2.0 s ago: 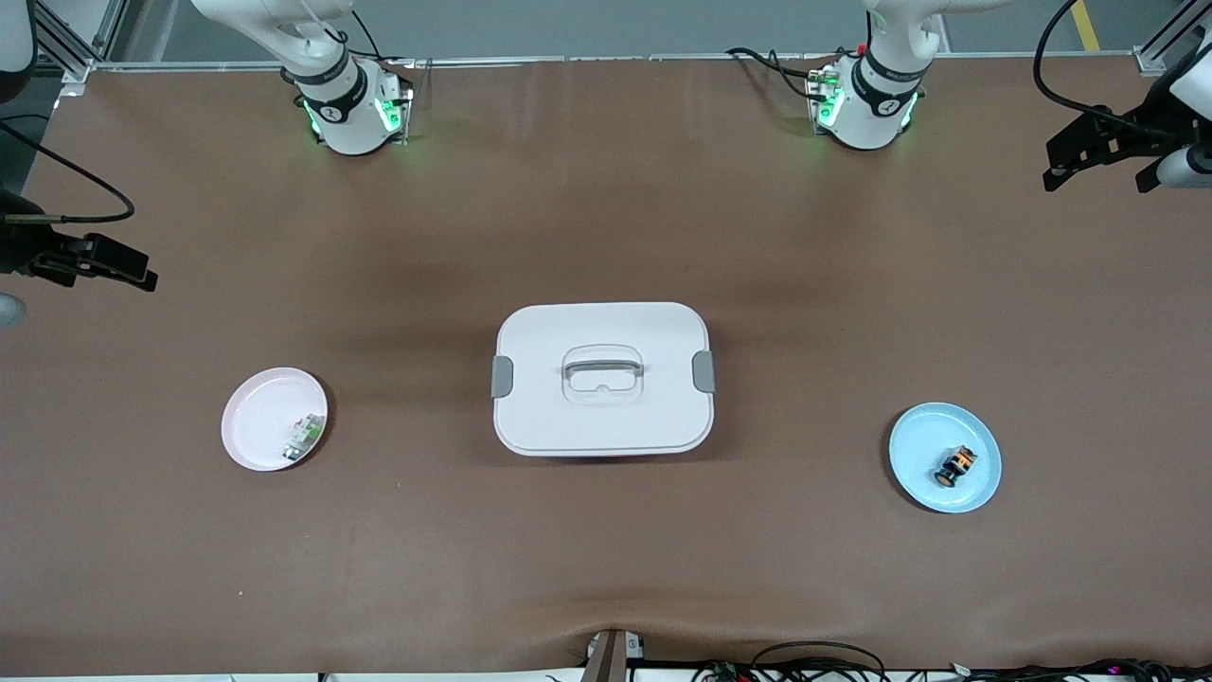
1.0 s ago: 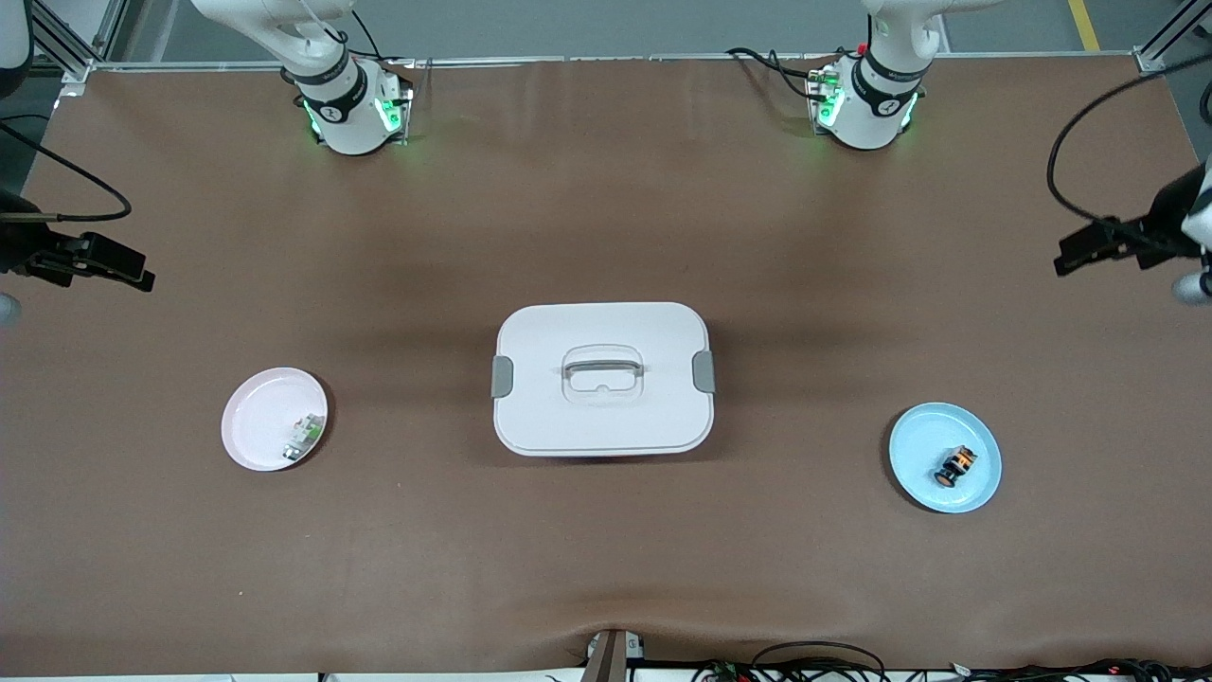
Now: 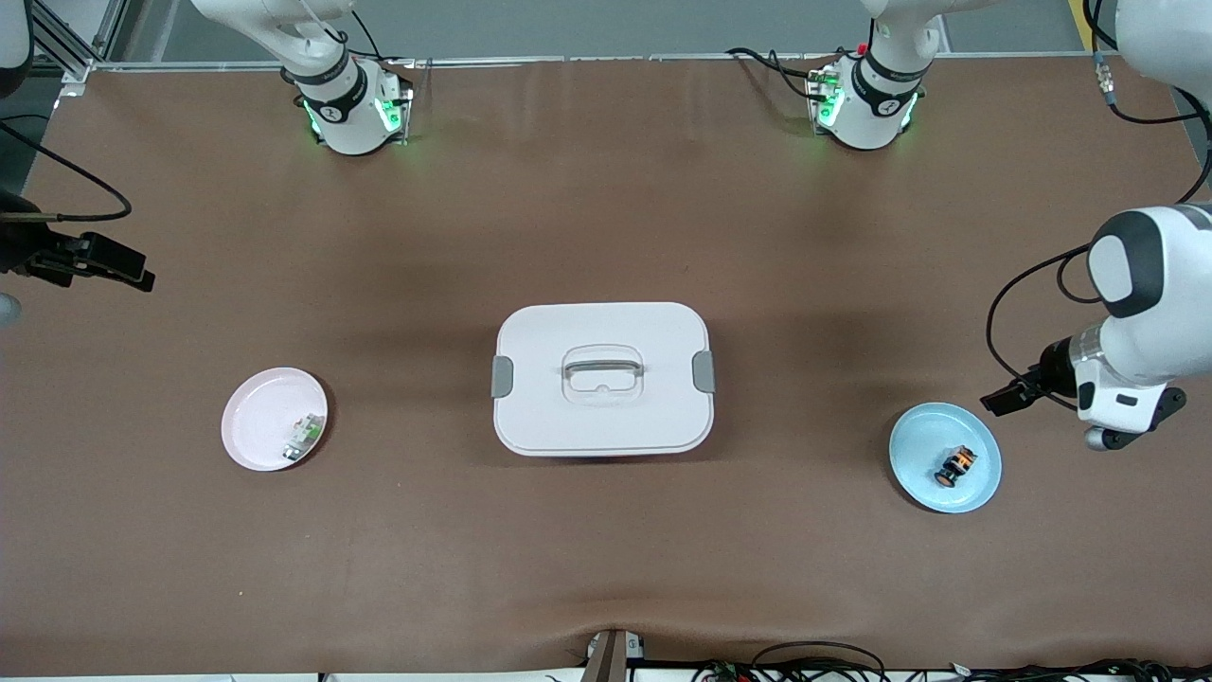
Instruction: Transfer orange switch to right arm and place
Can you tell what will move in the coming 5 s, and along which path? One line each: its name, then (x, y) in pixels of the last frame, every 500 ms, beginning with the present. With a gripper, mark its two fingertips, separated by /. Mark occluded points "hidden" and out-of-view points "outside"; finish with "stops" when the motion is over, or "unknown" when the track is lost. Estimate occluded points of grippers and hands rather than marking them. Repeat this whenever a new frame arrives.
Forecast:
orange and black switch: (956, 466) (956, 466) (956, 466) (956, 466) (956, 466) (956, 466) (941, 451) (910, 426) (826, 373) (738, 326) (649, 283)
robot's left gripper: (988, 403)/(1032, 374) (960, 433)/(994, 399) (955, 465)/(979, 425) (949, 480)/(972, 442) (945, 483)/(970, 446) (945, 482)/(964, 453) (940, 472)/(960, 444) (901, 435)/(925, 403) (818, 389)/(838, 352) (723, 345)/(739, 300) (634, 303)/(648, 257)
robot's right gripper: (75, 280)/(149, 284) (75, 280)/(149, 284) (75, 280)/(149, 284) (75, 280)/(150, 284) (75, 280)/(150, 284) (75, 280)/(150, 284) (75, 280)/(150, 284) (75, 280)/(150, 284) (75, 280)/(150, 284) (102, 291)/(176, 293) (234, 291)/(299, 285)

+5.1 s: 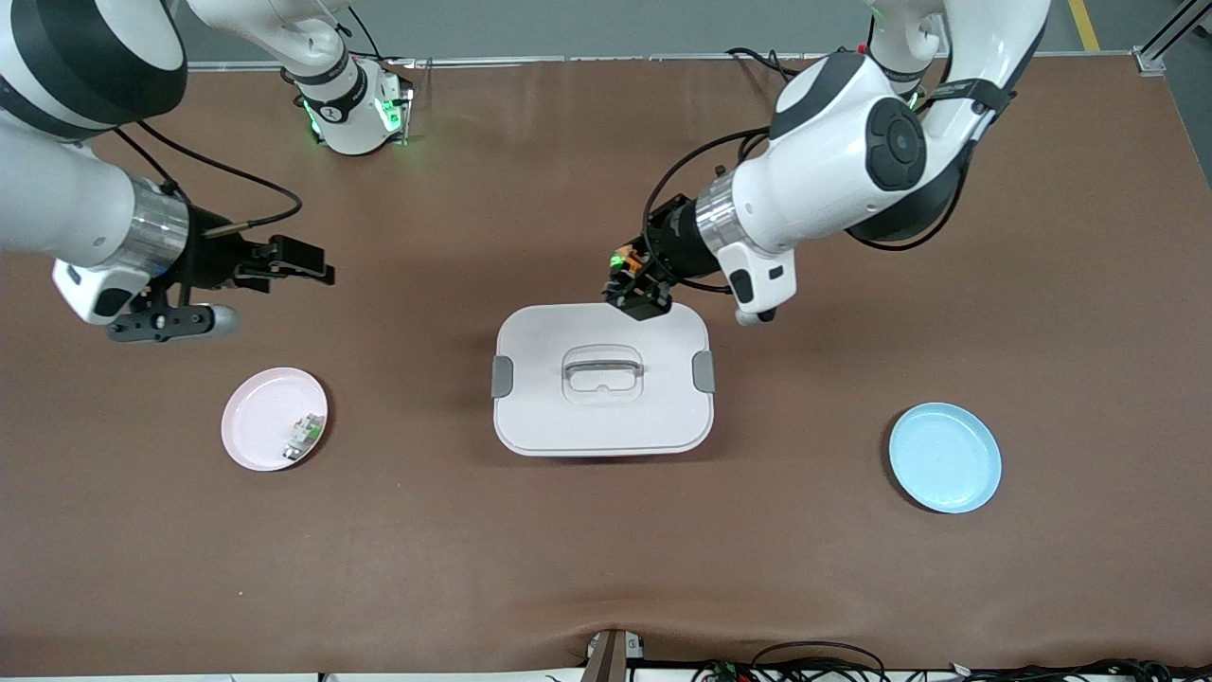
orange and black switch: (623, 271) (588, 258) (565, 246) (556, 244) (549, 244) stops
robot's left gripper: (611, 300)/(624, 254) (576, 290)/(589, 243) (556, 272)/(570, 225) (542, 268)/(554, 220) (538, 275)/(550, 227) stops
robot's right gripper: (273, 285)/(333, 276) (367, 280)/(412, 276) (464, 259)/(508, 256) (508, 252)/(551, 251) (523, 240)/(569, 238) (526, 237)/(572, 236) (544, 235)/(570, 235) stops

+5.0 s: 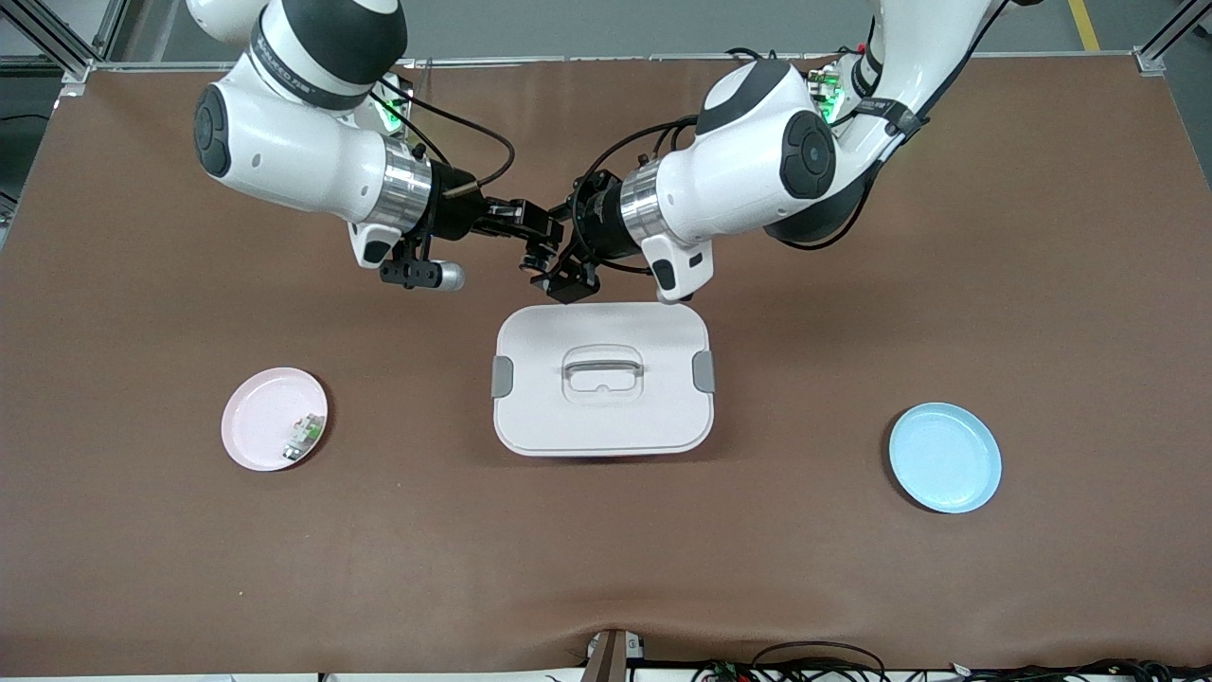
orange and black switch: (542, 246) (526, 250) (433, 274) (339, 298) (262, 324) (221, 367) (216, 397) (227, 409) (237, 421) (251, 420) (265, 414)
robot's left gripper: (536, 280)/(551, 219) (544, 290)/(560, 228) (569, 311)/(585, 249) (640, 329)/(673, 279) (743, 362)/(793, 324) (830, 367)/(895, 344) (911, 329)/(989, 318) (955, 289)/(1041, 279) (969, 255)/(1059, 248) (1035, 230)/(1118, 223) (1068, 216)/(1155, 210)
robot's right gripper: (541, 234)/(561, 233) (528, 235)/(548, 235) (437, 248)/(463, 241) (324, 293)/(349, 277) (238, 321)/(262, 301) (176, 378)/(195, 353) (186, 422)/(199, 397) (192, 430)/(202, 407) (213, 438)/(222, 416) (229, 435)/(236, 413) (244, 427)/(251, 406)

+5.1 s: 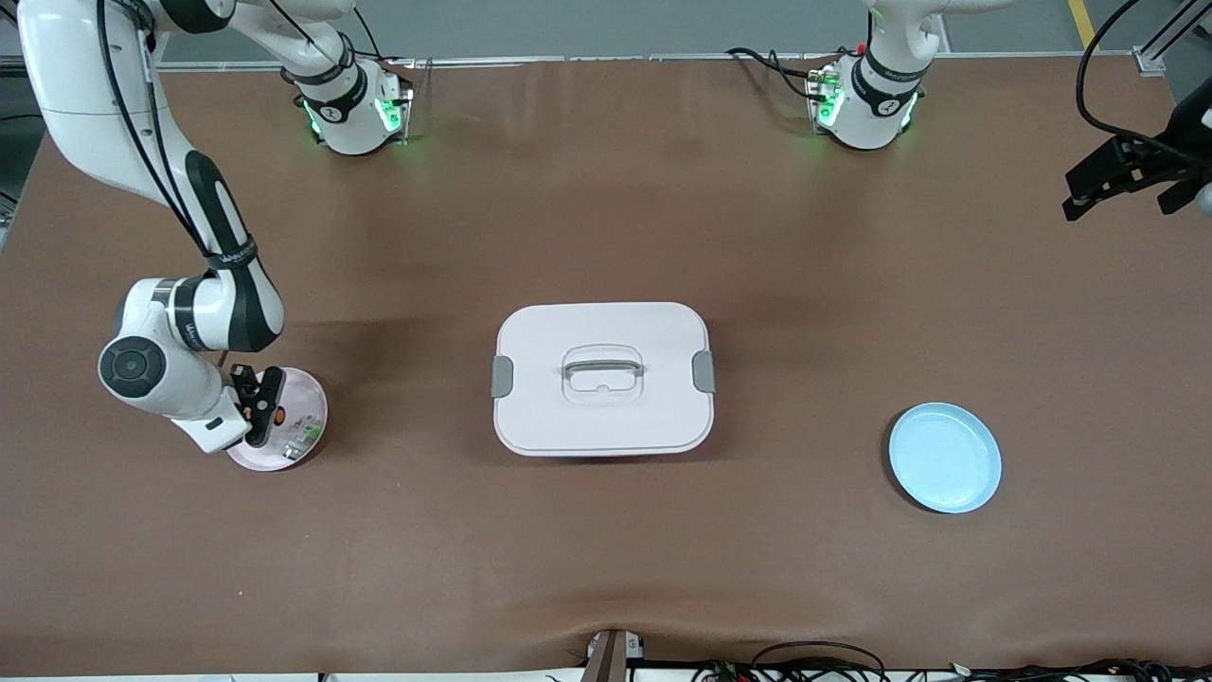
robot's left gripper: (1070, 214)/(1157, 208) (1078, 215)/(1166, 207) (1079, 212)/(1167, 205) (1075, 212)/(1163, 205) (1060, 215)/(1147, 210) (1058, 213)/(1143, 208) (1052, 216)/(1137, 211) (1049, 217)/(1133, 212) (1047, 218)/(1132, 213) stops
robot's right gripper: (247, 426)/(253, 405) (252, 424)/(258, 403) (247, 433)/(257, 400) (214, 454)/(233, 404) (165, 468)/(199, 417) (140, 481)/(196, 443) (155, 453)/(213, 453) (166, 449)/(224, 451) (165, 423)/(225, 423) (138, 373)/(200, 374) (116, 294)/(179, 297)

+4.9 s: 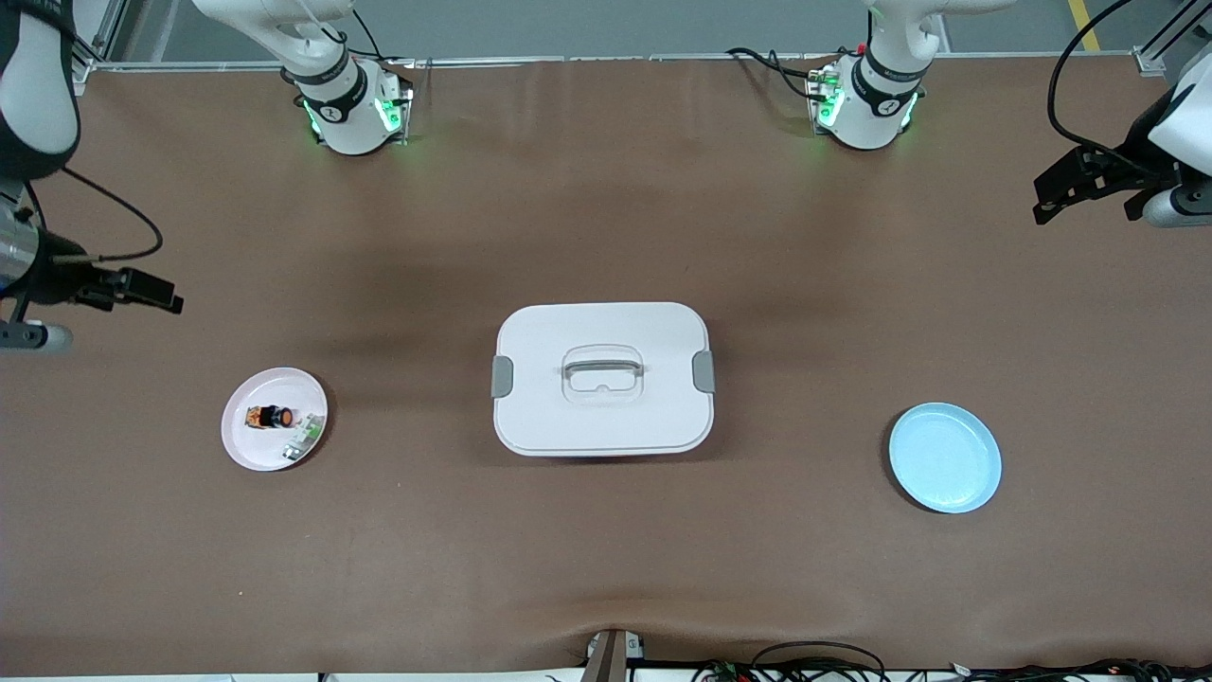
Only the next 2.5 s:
robot's left gripper: (1040, 218)/(1123, 214) (1039, 218)/(1123, 214) (1038, 220)/(1122, 216) (1027, 221)/(1110, 218) (1014, 221)/(1096, 219) (1037, 217)/(1120, 212)
robot's right gripper: (115, 304)/(178, 306) (104, 267)/(168, 270) (45, 255)/(118, 258) (44, 268)/(119, 271) (37, 267)/(112, 271) (27, 266)/(104, 270)

